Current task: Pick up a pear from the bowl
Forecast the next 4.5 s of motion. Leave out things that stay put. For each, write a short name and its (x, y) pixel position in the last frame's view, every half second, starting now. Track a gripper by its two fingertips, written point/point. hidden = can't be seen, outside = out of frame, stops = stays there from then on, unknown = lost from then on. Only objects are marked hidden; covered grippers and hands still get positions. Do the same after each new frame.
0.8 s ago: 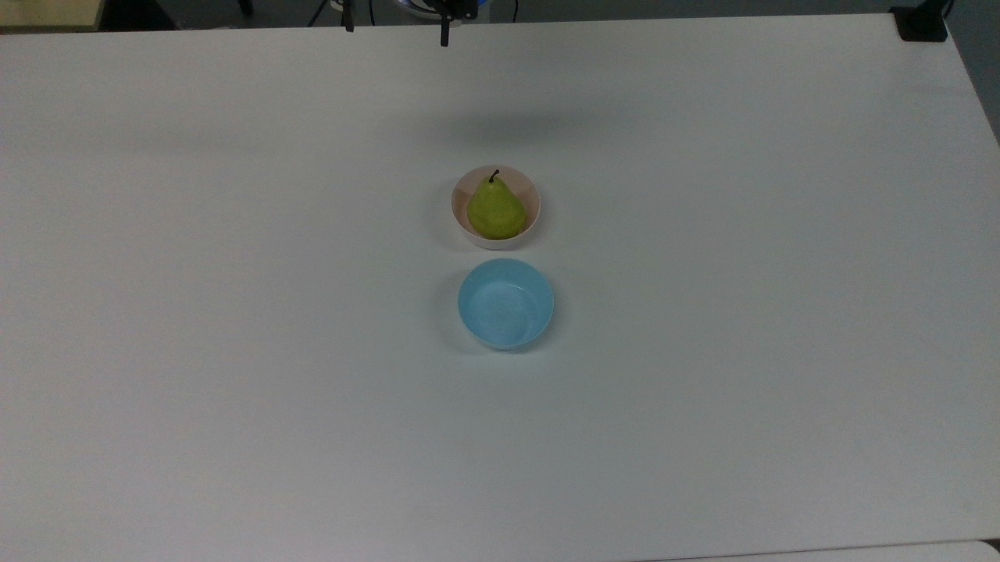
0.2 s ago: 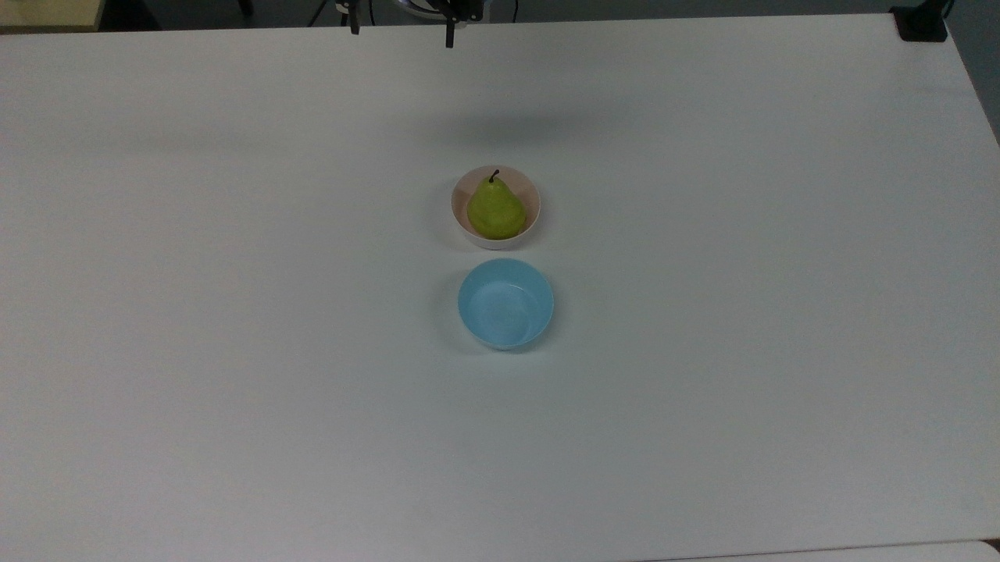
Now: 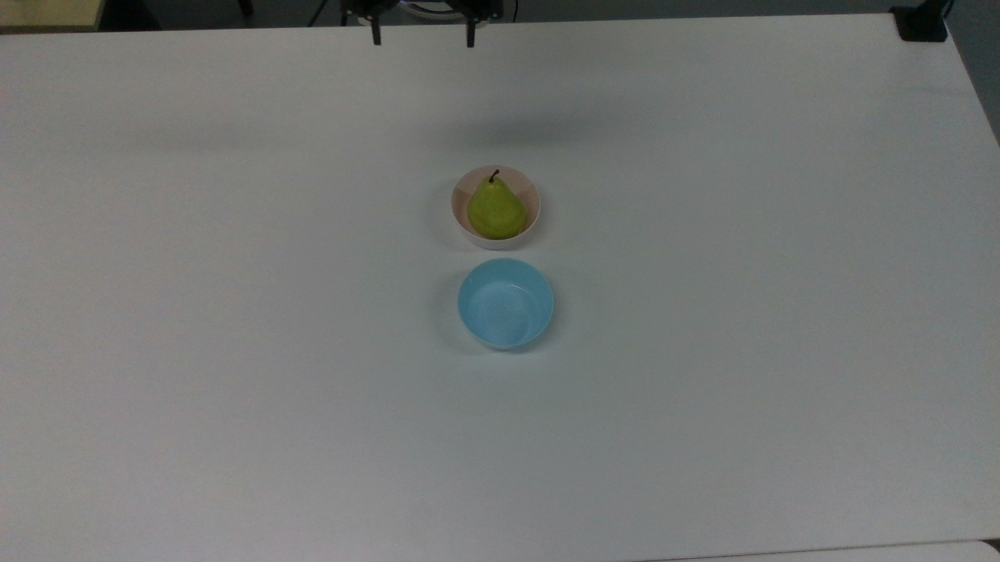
green pear: (497, 209) (497, 209) (497, 209) (497, 209) (497, 209) (497, 199) (474, 171) (390, 182) (307, 203) (303, 211)
gripper: (389, 40)/(476, 44) (470, 101)/(547, 91) (471, 175)/(541, 165) (473, 203)/(536, 192) (477, 212)/(523, 204) (476, 203)/(522, 194) (467, 162)/(516, 155) (341, 167)/(393, 165) (274, 197)/(323, 198) (259, 195)/(331, 196)

